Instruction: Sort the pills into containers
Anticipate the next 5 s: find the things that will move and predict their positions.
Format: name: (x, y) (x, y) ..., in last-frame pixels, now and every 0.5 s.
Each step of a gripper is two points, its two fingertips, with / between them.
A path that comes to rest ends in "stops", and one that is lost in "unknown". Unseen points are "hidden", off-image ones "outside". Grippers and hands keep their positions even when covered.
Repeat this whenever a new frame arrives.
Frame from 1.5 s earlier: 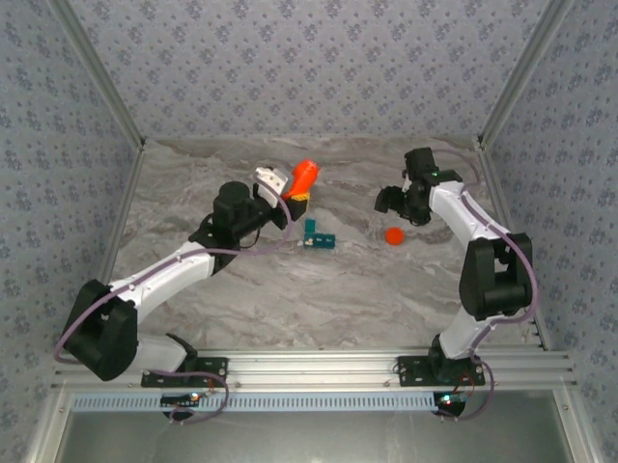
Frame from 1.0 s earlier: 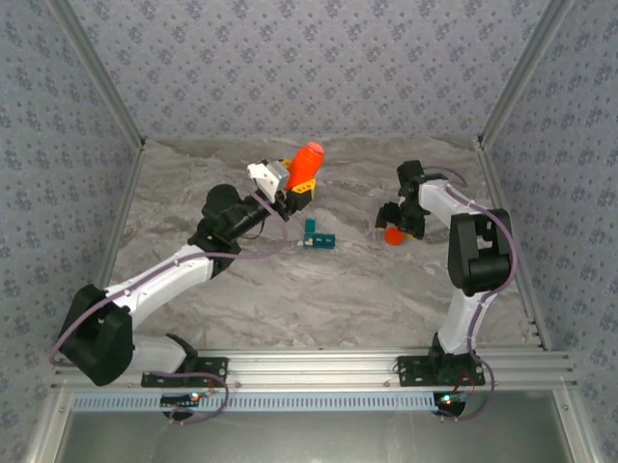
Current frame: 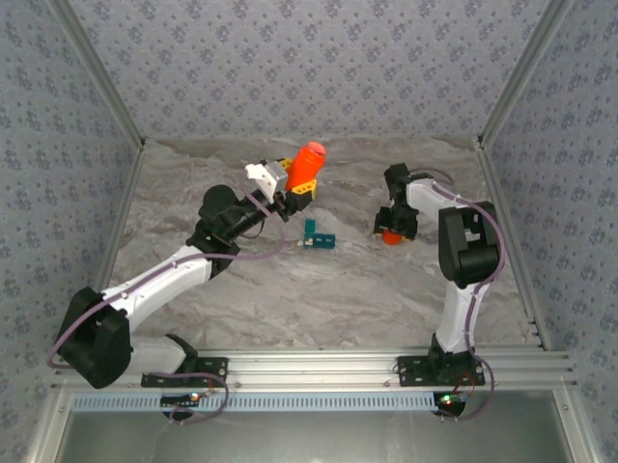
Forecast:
orange pill bottle: (305, 167) (307, 175) (309, 182) (310, 192) (311, 200) (314, 199) (316, 197) (317, 199) (318, 206) stops
orange bottle cap: (392, 235) (385, 218) (378, 200) (370, 187) (359, 182) (351, 181) (343, 180) (337, 187) (336, 194) stops
robot's left gripper: (302, 164)/(315, 178) (302, 164)/(315, 179) (303, 173)/(316, 188) (308, 192)/(320, 206) (309, 200)/(319, 213) (313, 196)/(322, 210) (316, 194)/(325, 207) (319, 195)/(326, 209) (321, 204)/(326, 219) stops
robot's right gripper: (381, 234)/(400, 238) (383, 234)/(398, 237) (374, 207)/(388, 210) (360, 183)/(374, 187) (351, 174)/(365, 178) (342, 172)/(353, 176) (336, 175)/(347, 179) (329, 182)/(340, 185) (329, 191)/(338, 193) (333, 195)/(342, 198) (331, 196)/(340, 198)

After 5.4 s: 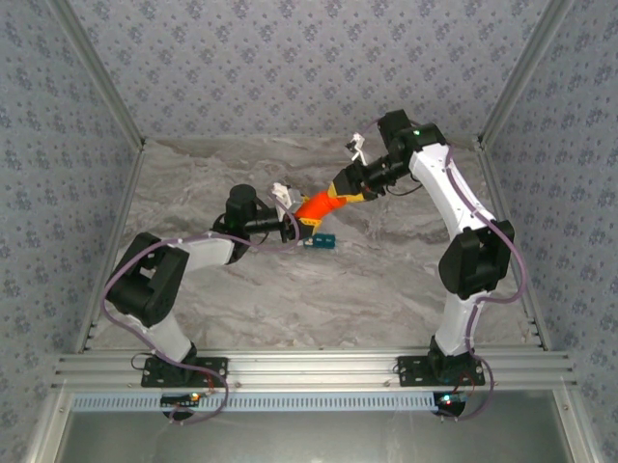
orange pill bottle: (316, 207) (317, 206) (316, 210) (315, 207) (315, 203) (316, 198) (317, 190) (316, 184) stops
orange bottle cap: (336, 198) (334, 197) (331, 201) (329, 198) (328, 194) (328, 188) (328, 180) (326, 172) stops
robot's left gripper: (318, 205)/(323, 220) (320, 205)/(324, 219) (318, 210)/(323, 224) (315, 206)/(320, 221) (314, 203)/(320, 217) (314, 197)/(321, 212) (317, 187)/(325, 201) (314, 181)/(323, 195) (312, 182)/(320, 194) (318, 185)/(324, 197) (319, 184)/(325, 197)
robot's right gripper: (330, 195)/(339, 198) (328, 194)/(336, 197) (325, 199)/(334, 203) (321, 194)/(330, 200) (319, 190)/(330, 199) (315, 177)/(330, 192) (315, 169)/(333, 186) (339, 148)/(354, 165) (336, 157)/(359, 161) (323, 166)/(345, 167) (319, 167)/(338, 170)

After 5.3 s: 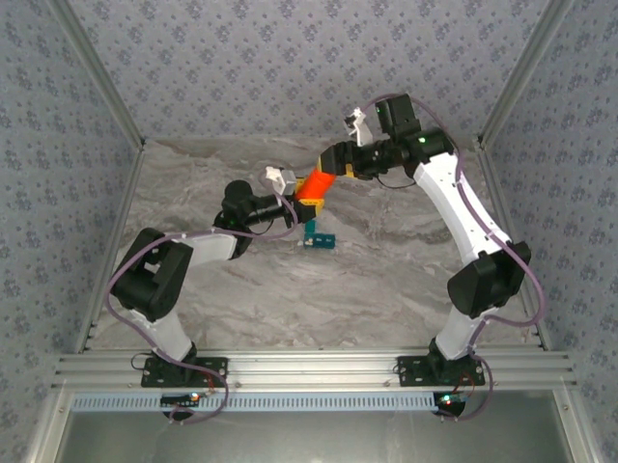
robot's right gripper: (318, 167)/(335, 170) (318, 168)/(330, 170) (321, 170)/(332, 177) (321, 169)/(334, 179) (331, 154)/(353, 167) (332, 155)/(352, 156) (322, 164)/(339, 164) (324, 164)/(333, 165) (321, 165)/(331, 168) (324, 169)/(334, 176) (322, 168)/(335, 176)

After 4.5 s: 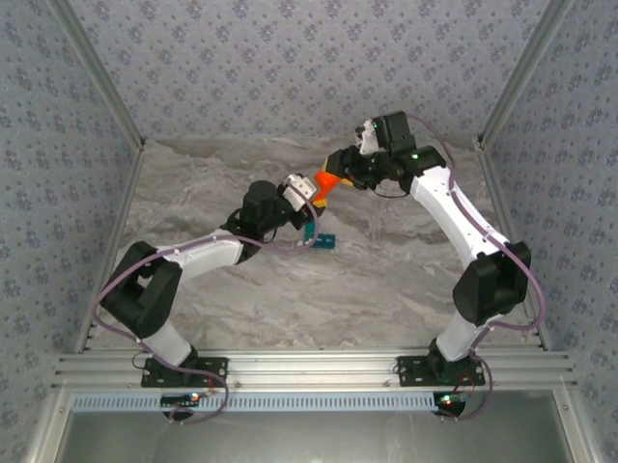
orange pill bottle: (323, 185) (321, 182) (320, 179) (319, 176) (312, 172) (316, 173) (316, 174) (317, 174) (319, 178) (322, 182) (329, 185)
orange bottle cap: (330, 176) (329, 171) (328, 167) (327, 163) (320, 159) (323, 159) (323, 160) (324, 160) (326, 165) (328, 171) (335, 174)
robot's left gripper: (316, 186)/(327, 199) (315, 186)/(326, 198) (326, 184)/(337, 199) (317, 177)/(327, 190) (315, 173)/(323, 185) (320, 178)/(326, 190) (321, 180)/(326, 191) (321, 180)/(327, 191) (319, 186)/(329, 197) (316, 187)/(328, 199) (328, 185)/(338, 198)
robot's right gripper: (324, 169)/(334, 176) (322, 168)/(335, 176) (325, 157)/(344, 171) (347, 144)/(365, 153) (341, 150)/(359, 151) (324, 154)/(342, 154) (320, 157)/(335, 158) (320, 158)/(329, 158) (321, 163)/(331, 168) (322, 165)/(333, 172) (319, 157)/(339, 170)

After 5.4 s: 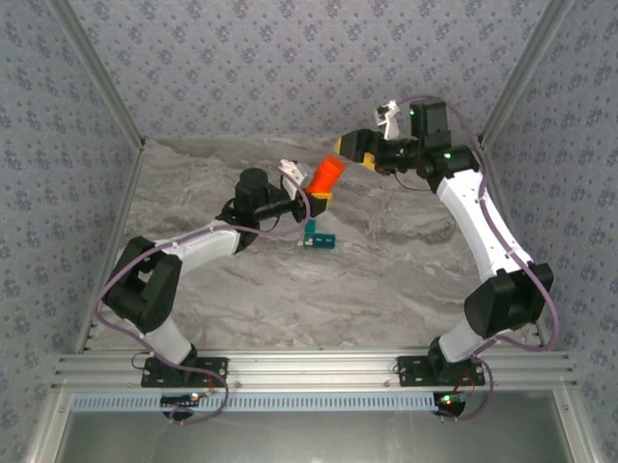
orange pill bottle: (325, 177) (324, 175) (325, 177) (325, 178) (323, 182) (323, 188) (323, 189) (338, 195) (323, 184) stops
orange bottle cap: (333, 165) (333, 162) (333, 165) (333, 167) (329, 170) (329, 178) (329, 178) (348, 184) (330, 172) stops
robot's left gripper: (324, 180)/(333, 193) (327, 180)/(332, 193) (329, 184)/(334, 196) (329, 184)/(334, 196) (323, 188)/(331, 200) (314, 191)/(326, 203) (313, 191)/(326, 203) (333, 194)/(343, 208) (319, 186)/(329, 199) stops
robot's right gripper: (336, 148)/(354, 156) (337, 152)/(351, 153) (329, 159)/(341, 160) (329, 162)/(337, 162) (324, 165)/(333, 168) (323, 170)/(332, 177) (323, 170)/(333, 178) (326, 150)/(343, 168) (352, 147)/(367, 157) (331, 166)/(347, 167) (324, 172)/(339, 171)

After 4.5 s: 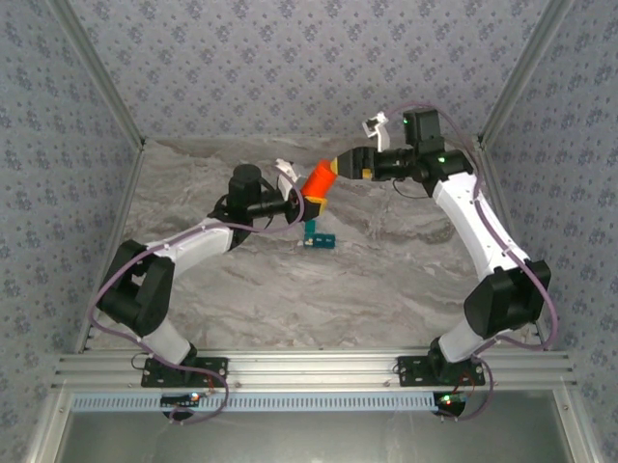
orange pill bottle: (319, 181) (319, 182) (320, 183) (321, 184) (323, 191) (320, 190) (335, 192) (323, 184) stops
orange bottle cap: (326, 168) (326, 169) (326, 170) (326, 172) (330, 181) (328, 180) (345, 182) (330, 172) stops
robot's left gripper: (321, 187)/(328, 199) (323, 187)/(330, 199) (324, 188)/(330, 201) (322, 189)/(330, 201) (314, 194)/(326, 207) (311, 191)/(323, 203) (327, 191)/(339, 205) (322, 187)/(333, 201) (316, 183)/(324, 195) (324, 188)/(330, 200) (324, 188)/(330, 200)
robot's right gripper: (332, 166)/(347, 166) (324, 172)/(339, 171) (325, 170)/(334, 169) (324, 170)/(333, 172) (326, 177)/(335, 183) (325, 175)/(334, 182) (321, 162)/(338, 176) (352, 144)/(367, 160) (347, 160)/(364, 164) (332, 164)/(346, 164) (325, 165)/(337, 165)

